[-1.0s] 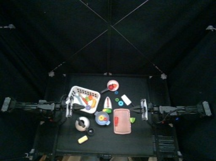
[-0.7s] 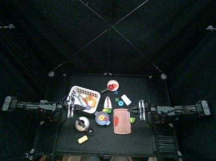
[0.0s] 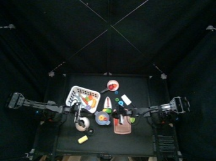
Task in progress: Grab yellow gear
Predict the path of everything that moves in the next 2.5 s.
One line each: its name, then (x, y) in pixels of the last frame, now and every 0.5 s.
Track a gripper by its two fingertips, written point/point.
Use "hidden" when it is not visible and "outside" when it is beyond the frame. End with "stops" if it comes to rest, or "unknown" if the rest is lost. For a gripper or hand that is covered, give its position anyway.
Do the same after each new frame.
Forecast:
right gripper: (112, 116)/(112, 117) (102, 116)/(103, 120) (101, 115)/(101, 122) stops

